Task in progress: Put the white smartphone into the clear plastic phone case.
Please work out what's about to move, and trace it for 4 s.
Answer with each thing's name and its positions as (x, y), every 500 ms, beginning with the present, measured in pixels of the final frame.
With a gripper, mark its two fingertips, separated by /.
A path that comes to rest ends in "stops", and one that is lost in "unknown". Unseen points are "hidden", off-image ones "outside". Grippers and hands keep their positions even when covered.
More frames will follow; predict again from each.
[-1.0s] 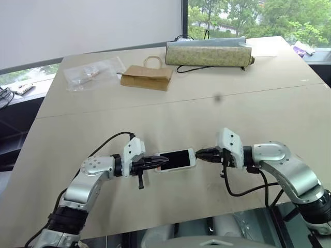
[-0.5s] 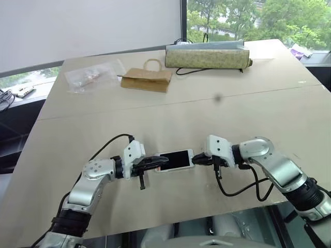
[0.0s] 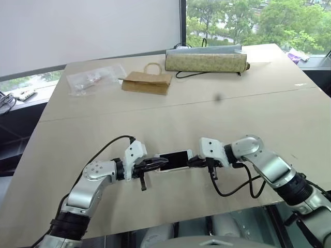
left gripper: (168, 160)/(168, 162) (170, 161)/(170, 164) (171, 161)/(171, 163) (171, 161)/(171, 163) (172, 160)/(172, 162) (170, 161)/(170, 163) (168, 162)/(168, 164) (165, 161)/(166, 164) (155, 157)/(159, 165)
right gripper: (187, 162)/(188, 165) (188, 164)/(188, 167) (188, 164)/(188, 167) (187, 156)/(187, 158) (186, 147)/(186, 150) (188, 151)/(188, 153) (188, 156)/(188, 159) (189, 155)/(188, 158) (196, 143)/(193, 152)

